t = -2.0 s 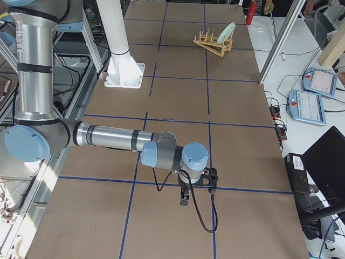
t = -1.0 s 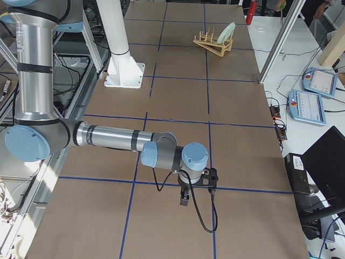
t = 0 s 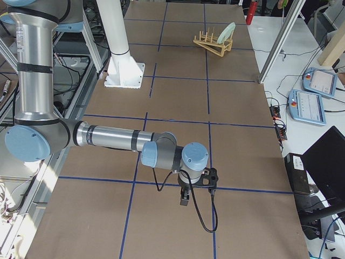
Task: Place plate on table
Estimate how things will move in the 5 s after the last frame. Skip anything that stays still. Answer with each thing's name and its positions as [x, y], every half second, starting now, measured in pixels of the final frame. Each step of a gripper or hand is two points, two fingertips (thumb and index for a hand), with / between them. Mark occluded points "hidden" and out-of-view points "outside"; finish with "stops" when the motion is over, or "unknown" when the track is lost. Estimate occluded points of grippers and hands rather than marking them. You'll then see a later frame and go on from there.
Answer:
robot's left gripper: outside [217, 2]/outside [218, 12]/[223, 8] [220, 21]/[226, 15] [223, 28]/[229, 22] [226, 30]/[230, 26] [227, 30]/[230, 27] [228, 30]/[231, 27] [229, 30]/[230, 28] stops

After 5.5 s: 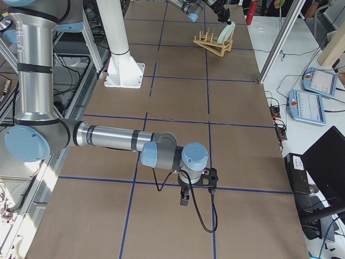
pale green plate: [226, 33] [225, 32] [225, 31] [225, 29] [227, 23] [228, 17] [224, 16] [219, 14] [212, 19] [203, 33] [196, 47]
robot's left gripper: [230, 27]/[230, 27] [230, 26]/[230, 25] [228, 24]/[228, 24] [228, 22]/[228, 22] [231, 16]/[231, 16] [233, 6]/[233, 6] outside outside [213, 21]/[213, 20] [199, 42]/[199, 42] [192, 55]/[192, 55]

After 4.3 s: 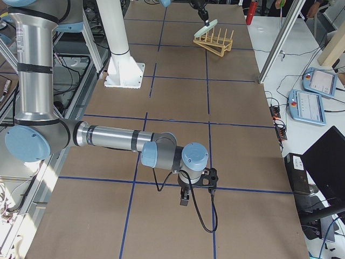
pale green plate: [206, 29] [198, 42] [194, 51] [191, 56] [189, 58] stops
robot's left gripper: [202, 37]/[202, 37] [194, 51]/[194, 51] [188, 59]/[188, 59] [186, 61]/[186, 62] [187, 56]/[183, 64] [191, 47]/[187, 54] [207, 24]/[204, 30] [213, 7]/[210, 12] outside/[206, 2] outside outside

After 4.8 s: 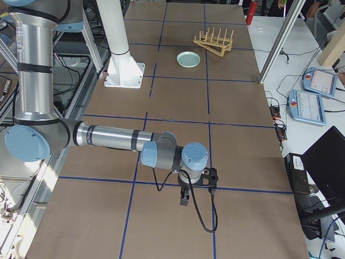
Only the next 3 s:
hand on the left: [286, 3]/[282, 8] [283, 5]/[278, 10] [280, 7]/[275, 12] stops

